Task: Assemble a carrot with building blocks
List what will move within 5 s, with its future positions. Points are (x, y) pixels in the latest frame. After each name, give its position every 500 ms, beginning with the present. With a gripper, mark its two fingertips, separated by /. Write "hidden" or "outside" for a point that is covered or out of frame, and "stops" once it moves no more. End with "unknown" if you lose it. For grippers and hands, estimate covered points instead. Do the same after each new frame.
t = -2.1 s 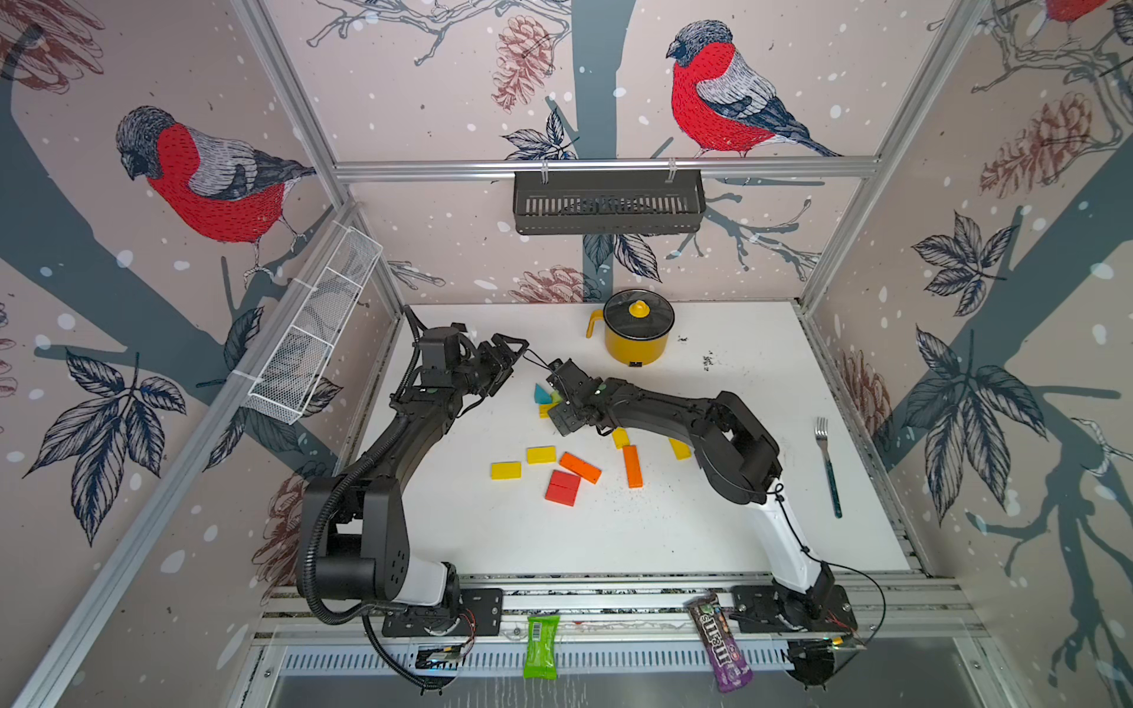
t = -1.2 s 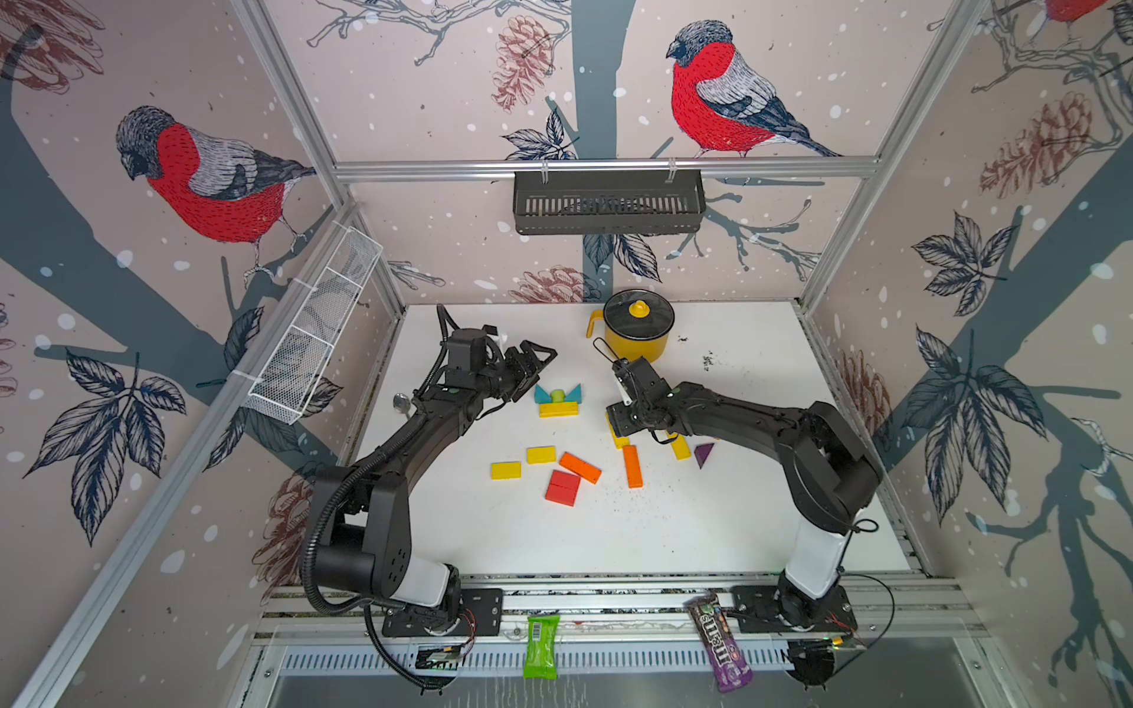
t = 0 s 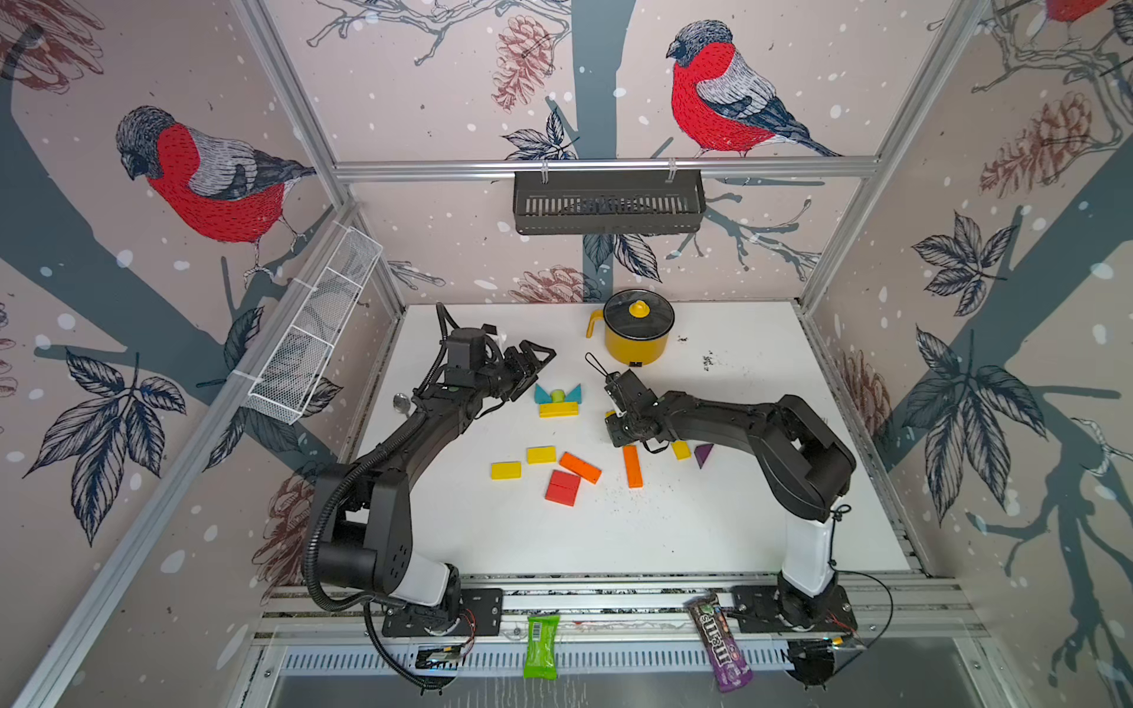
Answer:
yellow rectangular block: (616, 427) (582, 428) (546, 430) (549, 428) (551, 428) (553, 426) stops
robot's left gripper: (537, 374)/(554, 353) (516, 367)/(531, 344) (515, 367)/(530, 344) (515, 368)/(529, 345) (515, 368)/(529, 344) (515, 367)/(529, 344) (515, 367)/(529, 344) (515, 367)/(529, 344) (515, 367)/(529, 344) (501, 362)/(515, 338) (481, 361)/(492, 335)
robot's right gripper: (613, 430)/(624, 427) (570, 427)/(579, 418) (547, 440)/(553, 429) (553, 442)/(564, 425) (557, 433)/(573, 416) (552, 434)/(572, 413) (555, 431)/(577, 409) (568, 428)/(590, 406) (565, 427)/(587, 405) (538, 440)/(556, 424) (492, 465)/(512, 445)

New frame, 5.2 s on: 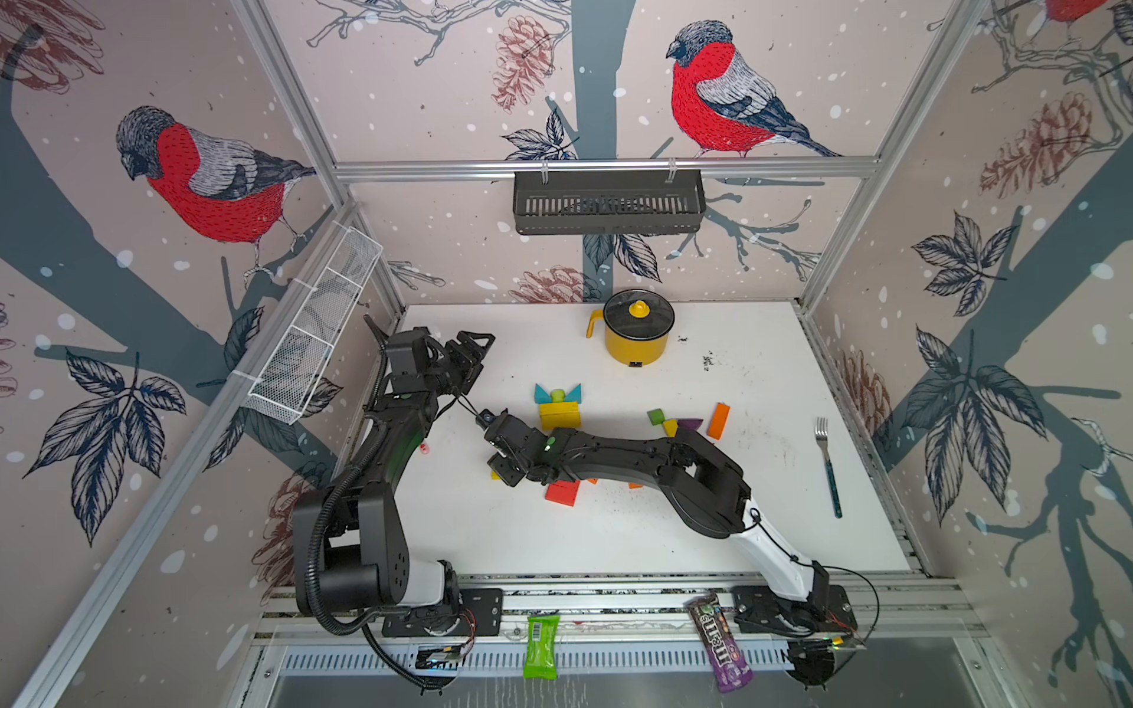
yellow rectangular block: (676, 437) (676, 437) (676, 437) (676, 437) (676, 437) hidden hidden (662, 430) (580, 441) (558, 449) (556, 452)
red rectangular block: (565, 481) (565, 481) (565, 481) (571, 484) (599, 496) stops
long orange block: (581, 467) hidden (581, 467) hidden hidden hidden (641, 489) stops
robot's left gripper: (482, 363)/(493, 337) (484, 365)/(495, 338) (487, 365)/(498, 339) (490, 366)/(501, 340) (497, 367)/(509, 342) (522, 370)/(536, 347) (542, 376)/(559, 355) (542, 375)/(559, 355) (488, 362)/(502, 337) stops
robot's right gripper: (497, 465)/(514, 447) (524, 473)/(539, 456) (520, 462)/(540, 442) (543, 464)/(554, 453) (581, 476)/(595, 464) (647, 432)/(674, 425) (669, 442)/(690, 438) (668, 443)/(680, 441) (579, 444)/(589, 435) (557, 466)/(563, 455) (569, 464)/(586, 441)

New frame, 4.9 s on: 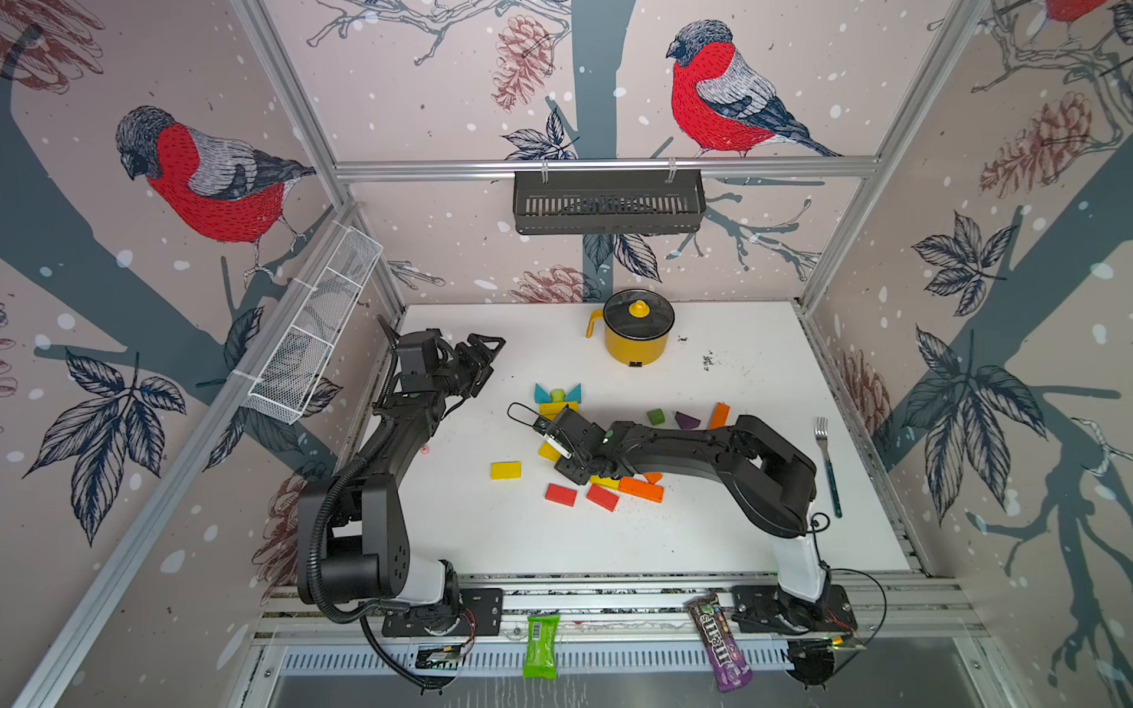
robot's left gripper: (492, 367)/(503, 341) (496, 367)/(508, 342) (497, 367)/(509, 342) (498, 367)/(510, 342) (499, 367)/(510, 342) (499, 367)/(511, 342) (499, 367)/(511, 342) (499, 367)/(511, 342) (512, 370)/(525, 345) stops
robot's right gripper: (565, 466)/(580, 442) (563, 455)/(586, 430) (564, 444)/(588, 421) (553, 445)/(580, 419) (553, 440)/(580, 414) (547, 438)/(576, 411) (536, 438)/(567, 410) (540, 427)/(573, 402) (590, 415)/(624, 404) (584, 422)/(618, 410) (580, 420)/(614, 409)

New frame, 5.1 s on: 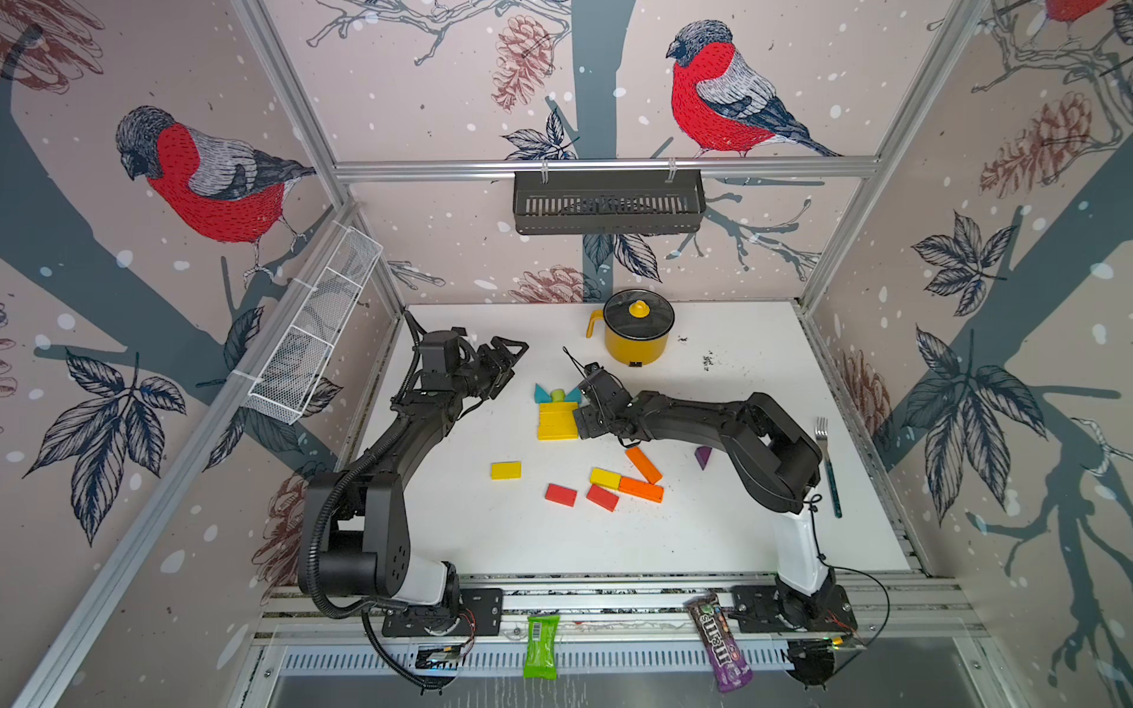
robot's left gripper: (514, 370)/(527, 346) (514, 370)/(527, 346) (497, 365)/(511, 341) (483, 366)/(498, 341) (475, 365)/(492, 339) (475, 366)/(492, 340) (474, 362)/(492, 337) (530, 366)/(553, 348) (511, 404)/(541, 392) (484, 437)/(516, 427) (481, 436)/(514, 427)
robot's right gripper: (580, 420)/(614, 408) (588, 413)/(619, 402) (561, 454)/(592, 439) (519, 475)/(558, 457) (480, 485)/(524, 468) (492, 475)/(527, 467) (508, 467)/(534, 460) (561, 460)/(588, 456) (570, 451)/(597, 448) (547, 449)/(573, 446) (545, 450)/(570, 448)

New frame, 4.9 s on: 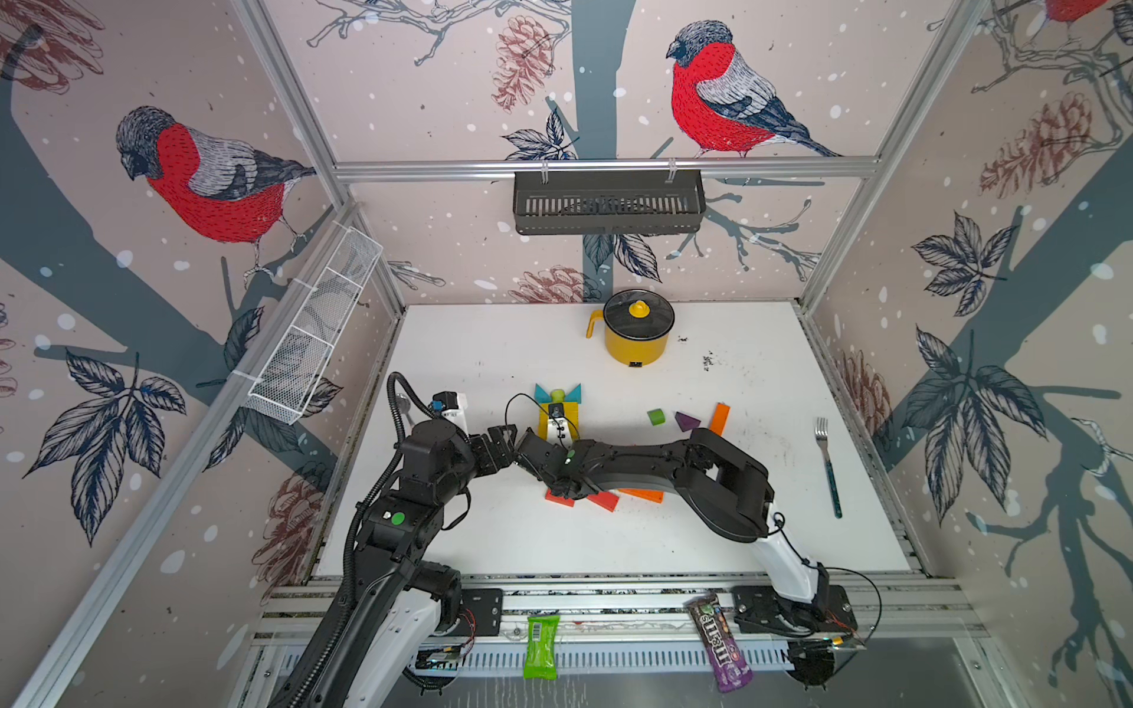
robot's left gripper: (481, 436)/(515, 428) (480, 436)/(514, 428) (478, 433)/(512, 425) (477, 434)/(511, 426) (478, 435)/(512, 426) (478, 435)/(512, 426) (490, 438)/(523, 431) (507, 442)/(537, 438) stops
robot's right gripper: (546, 451)/(571, 449) (541, 452)/(573, 449) (554, 438)/(589, 435) (564, 452)/(599, 444) (569, 451)/(603, 444) (562, 452)/(599, 444) (575, 461)/(611, 456) (590, 479)/(626, 478) (585, 479)/(620, 478) (577, 477)/(614, 475) (571, 473)/(606, 469)

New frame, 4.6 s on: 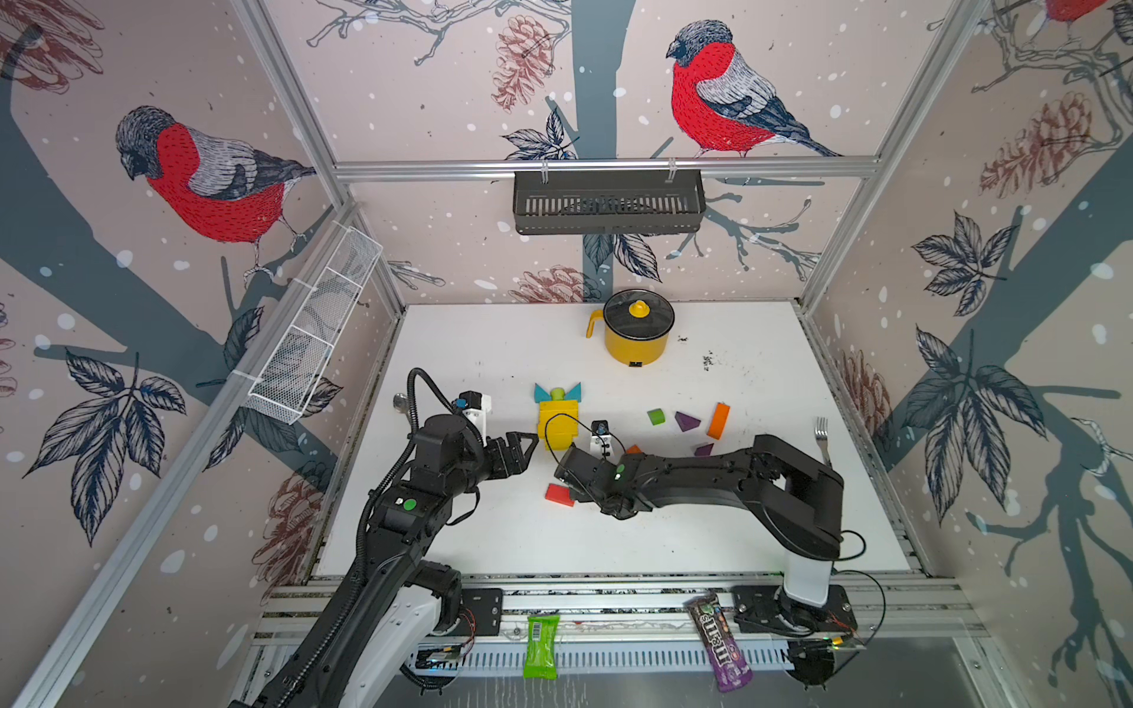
robot's left gripper: (506, 442)/(537, 438) (505, 442)/(536, 437) (504, 442)/(535, 437) (497, 439)/(530, 434) (456, 441)/(492, 422) (458, 439)/(493, 422) (462, 438)/(498, 422) (484, 441)/(517, 431) stops
robot's right gripper: (577, 476)/(614, 474) (569, 471)/(604, 467) (580, 475)/(610, 472) (573, 467)/(599, 465) (547, 456)/(573, 454) (544, 458)/(572, 456) (550, 454)/(577, 451) (564, 470)/(587, 460) stops

